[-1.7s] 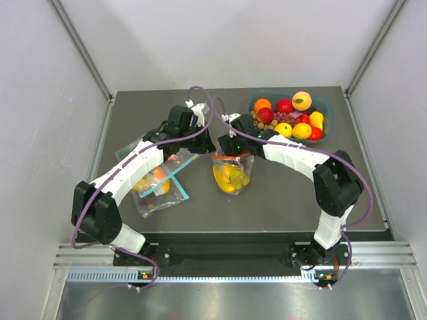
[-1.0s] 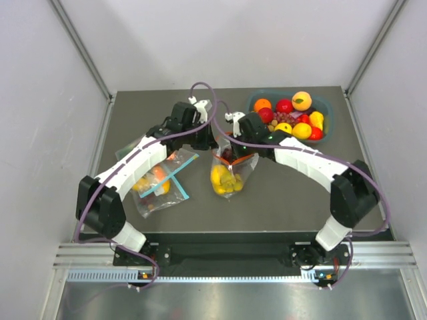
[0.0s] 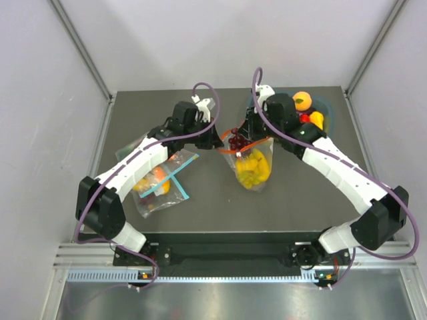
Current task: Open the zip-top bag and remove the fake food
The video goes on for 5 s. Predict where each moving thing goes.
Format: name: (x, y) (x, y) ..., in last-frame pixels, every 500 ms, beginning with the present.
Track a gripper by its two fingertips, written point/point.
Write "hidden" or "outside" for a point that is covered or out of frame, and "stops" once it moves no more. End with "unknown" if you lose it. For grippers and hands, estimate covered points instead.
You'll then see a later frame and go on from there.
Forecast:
clear zip-top bag with orange zipper: (248, 158) (245, 149) (243, 149) (241, 147) (237, 147) (229, 148) stops
dark purple grape bunch: (239, 140) (239, 136) (233, 132) (247, 118) (258, 108) (267, 103) (273, 91) (273, 92) (271, 100) (272, 102) (275, 103)
yellow pear: (244, 167) (240, 158) (235, 154) (235, 153) (232, 155) (226, 157) stops
yellow banana bunch: (254, 168) (250, 160) (246, 155) (245, 154) (242, 154) (239, 155) stops
robot's left gripper: (223, 145)/(223, 145) (229, 146)/(229, 146) (225, 144)/(225, 144) (223, 140)/(223, 140) (210, 145)/(210, 145) (204, 144)/(204, 144) stops
robot's right gripper: (240, 130)/(241, 129) (238, 123)/(240, 123) (235, 116)/(237, 116) (245, 107)/(246, 107) (273, 78)/(275, 78) (272, 87)/(273, 87) (279, 78)/(280, 78) (276, 86)/(278, 86) (268, 88)/(271, 88) (269, 94)/(285, 96) (282, 75)/(302, 79)

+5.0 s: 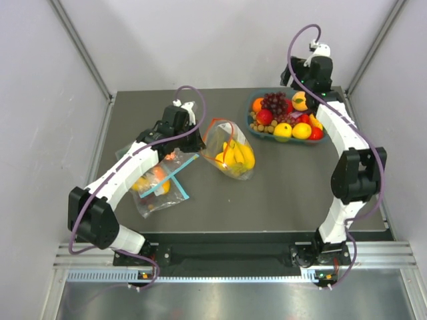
clear zip-top bag with orange zipper: (228, 149) (234, 149) (240, 149) (241, 152) (240, 156) (239, 158) (239, 158) (238, 158) (238, 157) (239, 155) (247, 156)
yellow pear: (225, 159) (229, 159) (233, 159) (235, 160) (236, 162) (234, 162) (234, 161) (234, 161) (235, 159) (236, 158) (238, 146)
yellow banana bunch: (239, 155) (240, 155) (242, 156) (243, 157) (242, 158) (241, 159) (241, 158) (240, 159) (240, 158) (240, 157) (247, 160)
robot's left gripper: (205, 147)/(205, 147) (214, 142)/(214, 142) (227, 140)/(227, 140) (230, 144)/(230, 144) (228, 146)/(228, 146) (228, 146)/(228, 146) (226, 149)/(226, 149) (224, 150)/(224, 150) stops
robot's right gripper: (282, 75)/(302, 79) (267, 80)/(285, 77) (226, 133)/(237, 126) (236, 151)/(248, 147) (235, 158)/(248, 152) (229, 154)/(244, 147) (226, 153)/(239, 146) (226, 157)/(238, 149) (234, 159)/(242, 154) (239, 155)/(245, 152) (241, 145)/(247, 144)

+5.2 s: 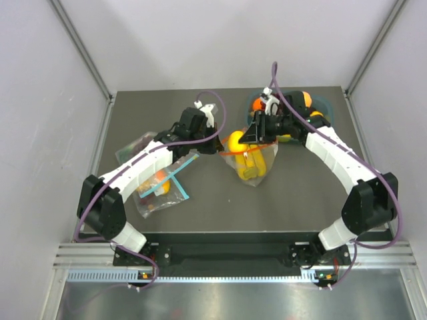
clear zip-top bag with orange zipper: (250, 156) (243, 158) (237, 155) (235, 155) (235, 155) (235, 155) (237, 154) (242, 154) (243, 156) (245, 160) (244, 160)
yellow pear: (238, 141) (256, 120) (286, 99) (300, 98) (301, 106) (298, 111) (300, 111) hidden (300, 111) stops
robot's left gripper: (222, 149)/(222, 149) (219, 151)/(219, 151) (209, 147)/(209, 147) (209, 147)/(209, 147) (209, 148)/(209, 148) (209, 147)/(209, 147) (215, 142)/(215, 142) (223, 138)/(223, 138) (227, 139)/(227, 139) (235, 147)/(235, 147) (231, 148)/(231, 148)
robot's right gripper: (241, 141)/(246, 142) (253, 118)/(256, 120) (294, 91)/(299, 93) (304, 100)/(311, 102) (303, 110)/(313, 112) (299, 110)/(317, 113) (289, 80)/(308, 82) (224, 119)/(239, 116) (234, 155)/(247, 153) (243, 171)/(256, 168) (240, 167)/(253, 164)

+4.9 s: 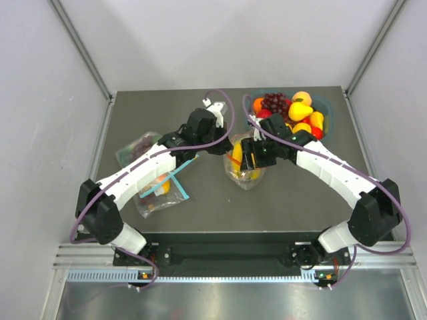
clear zip-top bag with orange zipper: (244, 160) (244, 160) (244, 161) (244, 165) (243, 165) (242, 165) (243, 166) (246, 167) (249, 168) (257, 167) (260, 169)
yellow banana bunch: (246, 161) (246, 161) (244, 161) (245, 164) (244, 165) (244, 166) (245, 167) (246, 167) (248, 167) (247, 158) (249, 150)
robot's left gripper: (232, 147)/(232, 147) (230, 148)/(230, 148) (230, 147)/(230, 147) (231, 149)/(231, 149) (232, 149)/(232, 149) (228, 149)/(228, 149) (229, 150)/(229, 150) (229, 151)/(229, 151) (227, 150)/(227, 150) (224, 153)/(224, 153) (224, 154)/(224, 154)
robot's right gripper: (242, 169)/(254, 166) (235, 158)/(248, 157) (238, 161)/(252, 158) (238, 178)/(253, 174) (229, 171)/(242, 166) (231, 176)/(245, 170) (233, 181)/(246, 174) (234, 181)/(242, 177) (236, 168)/(239, 166) (241, 148)/(244, 147) (244, 135)/(247, 135)

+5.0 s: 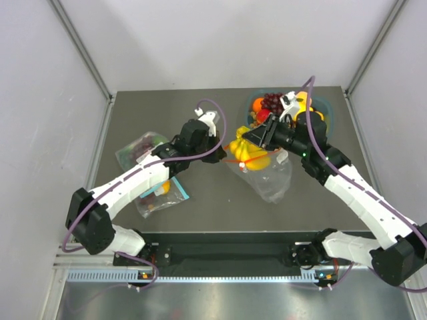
clear zip-top bag with orange zipper: (260, 169) (254, 171) (252, 167) (255, 165) (254, 167) (245, 172) (241, 175) (240, 175) stops
yellow banana bunch: (249, 150) (241, 139) (242, 127) (247, 112) (265, 99) (296, 104) (294, 112) (283, 109) (276, 109) (274, 114) (273, 119)
robot's left gripper: (225, 154)/(225, 154) (229, 155)/(229, 155) (226, 160)/(226, 160) (224, 165)/(224, 165) (223, 163)/(223, 163) (215, 170)/(215, 170) (211, 174)/(211, 174) (211, 175)/(211, 175) stops
robot's right gripper: (244, 134)/(247, 134) (245, 122)/(247, 124) (251, 110)/(253, 111) (264, 94)/(265, 95) (281, 81)/(282, 83) (303, 87)/(305, 88) (297, 95)/(299, 96) (283, 93)/(285, 95) (276, 94)/(279, 95) (272, 94)/(276, 95) (260, 105)/(263, 105)

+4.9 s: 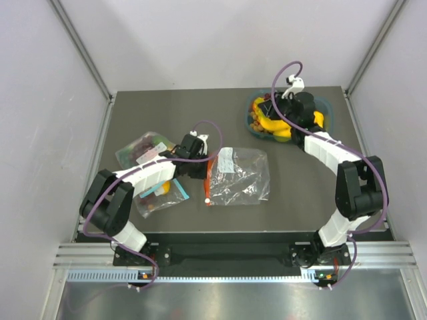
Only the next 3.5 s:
yellow banana bunch: (272, 118) (277, 122) (279, 122) stops
robot's left gripper: (208, 177)/(208, 177) (207, 177)/(207, 177) (208, 178)/(208, 178) (208, 178)/(208, 178) (202, 177)/(212, 178) (189, 174)/(209, 175) (169, 164)/(191, 163) (153, 134)/(178, 129)
robot's right gripper: (260, 105)/(263, 105) (264, 115)/(268, 115) (265, 113)/(268, 113) (261, 115)/(272, 115) (260, 110)/(276, 109) (274, 102)/(293, 102) (299, 112)/(322, 113) (307, 125)/(332, 128)

